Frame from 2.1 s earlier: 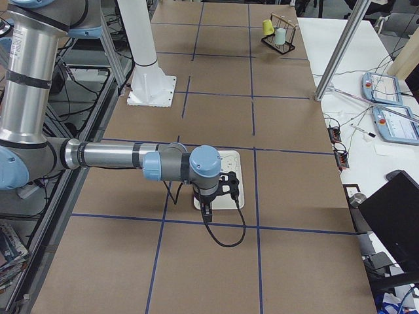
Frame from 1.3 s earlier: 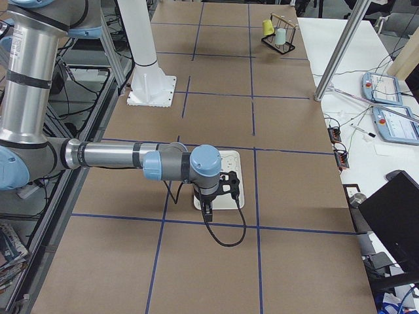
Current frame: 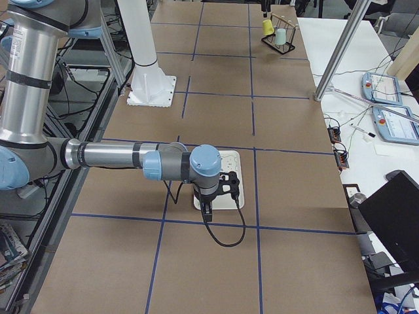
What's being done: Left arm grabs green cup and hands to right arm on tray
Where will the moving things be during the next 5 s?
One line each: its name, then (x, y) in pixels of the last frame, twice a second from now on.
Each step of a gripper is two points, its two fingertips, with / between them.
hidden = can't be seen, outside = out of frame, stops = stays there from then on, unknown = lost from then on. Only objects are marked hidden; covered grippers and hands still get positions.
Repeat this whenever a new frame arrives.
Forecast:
pale green cup: (280, 37) (280, 37) (280, 37) (280, 37) (280, 33) (279, 24) (278, 15) (272, 18) (262, 29) (251, 41) (239, 47)
robot's left gripper: (272, 12)/(268, 17) (282, 20)/(280, 28) (285, 26)/(283, 33) (283, 31)/(280, 39) (283, 34)/(281, 39) (285, 30)/(283, 35) (283, 15)/(281, 19) (277, 13)/(276, 17) (269, 29)/(270, 31) (257, 43)/(258, 43) (240, 48)/(242, 45)
robot's right gripper: (205, 194)/(207, 217) (205, 194)/(207, 217) (204, 195)/(206, 217) (204, 195)/(206, 218) (204, 195)/(206, 218) (204, 195)/(206, 217) (204, 195)/(206, 217) (210, 186)/(212, 208) (223, 158)/(224, 180) (228, 125)/(228, 145) (223, 94)/(224, 114)

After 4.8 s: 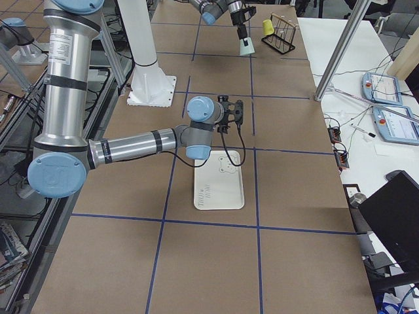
pale green cup: (246, 46) (231, 47) (215, 48) (209, 48) (205, 47) stops
robot's left gripper: (248, 47)/(250, 46) (231, 50)/(233, 45) (215, 52)/(216, 43) (206, 50)/(208, 41) (203, 50)/(205, 39) (201, 50)/(203, 40) (201, 51)/(202, 41) (200, 50)/(202, 40) (200, 49)/(203, 38) (206, 50)/(209, 35) (216, 53)/(219, 40)
robot's right gripper: (228, 108)/(228, 128) (218, 81)/(218, 101) (208, 62)/(209, 80) (200, 42)/(201, 59) (199, 38)/(200, 55) (200, 36)/(201, 53) (201, 34)/(202, 50) (202, 38)/(203, 45) (203, 42)/(203, 43) stops

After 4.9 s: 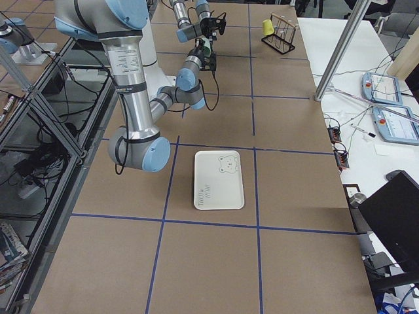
pale green cup: (204, 47) (206, 49) (217, 65) (227, 85) (227, 110) (226, 136) (226, 155) (227, 163) (225, 169) (221, 173) (221, 174)
robot's left gripper: (214, 53)/(218, 40) (231, 53)/(235, 42) (246, 50)/(250, 48) (244, 31)/(245, 37) (239, 12)/(236, 21) outside/(237, 1) outside outside stops
robot's right gripper: (203, 42)/(203, 43) (206, 46)/(206, 47) (220, 60)/(220, 61) (228, 82)/(228, 83) (227, 107)/(227, 108) (225, 137)/(226, 137) (225, 149)/(225, 150) (226, 157)/(227, 158) (222, 163)/(222, 163) (220, 164)/(221, 167) (221, 156)/(223, 168)

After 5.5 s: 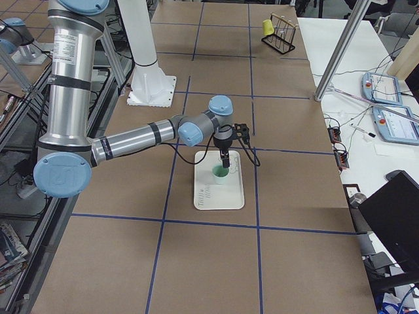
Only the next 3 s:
robot's right gripper: (222, 152)/(225, 168) (215, 171)/(220, 189) (206, 192)/(210, 213) (203, 197)/(205, 219) stops

